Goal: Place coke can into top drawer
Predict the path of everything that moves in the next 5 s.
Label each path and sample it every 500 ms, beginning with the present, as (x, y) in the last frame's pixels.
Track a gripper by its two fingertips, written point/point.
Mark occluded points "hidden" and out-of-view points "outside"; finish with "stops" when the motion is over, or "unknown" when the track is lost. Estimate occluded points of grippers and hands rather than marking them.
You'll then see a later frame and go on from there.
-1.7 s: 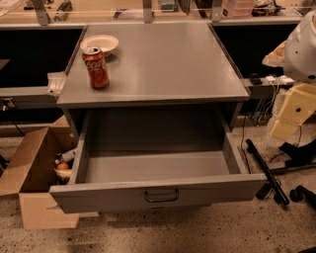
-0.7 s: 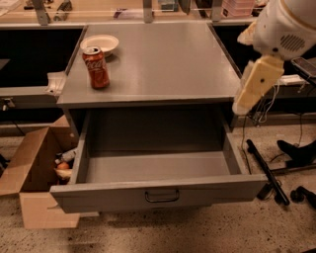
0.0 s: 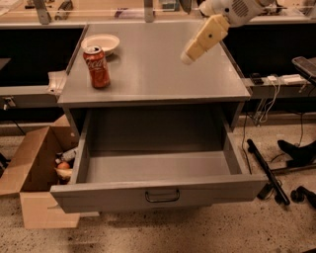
gripper with yellow fingers: (185, 60)/(200, 9) (184, 60)/(200, 9) (172, 61)/(190, 14) (157, 64)/(177, 25) (143, 67)/(165, 33) (134, 70)/(157, 37) (127, 69)/(150, 37) (118, 70)/(138, 37) (108, 73)/(126, 40) (98, 74)/(115, 41) (92, 70)/(104, 47)

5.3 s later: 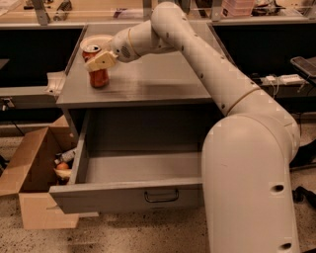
red coke can: (96, 66) (92, 60) (95, 53) (99, 59) (99, 78) (105, 104) (106, 109) (112, 123) (119, 131) (126, 136) (130, 142)
gripper with yellow fingers: (88, 68)/(96, 53) (84, 62)/(91, 46) (88, 56)/(94, 39) (93, 63)/(98, 43) (93, 85)/(94, 60) (100, 112)/(99, 86) (101, 116)/(100, 91) (108, 130)/(107, 106) (115, 138)/(115, 115) (122, 143)/(122, 122) (125, 148)/(126, 127)

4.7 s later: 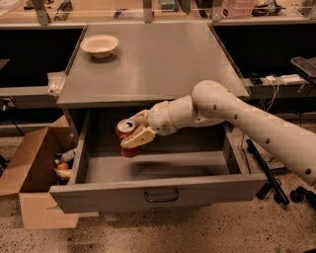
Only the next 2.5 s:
red coke can: (128, 138) (130, 143) (134, 147) (138, 149) (138, 147) (139, 145)
gripper with yellow fingers: (124, 145)/(124, 124) (126, 149)/(126, 129) (130, 154)/(131, 134) (134, 158)/(136, 134) (136, 161)/(141, 127) (138, 164)/(146, 120)

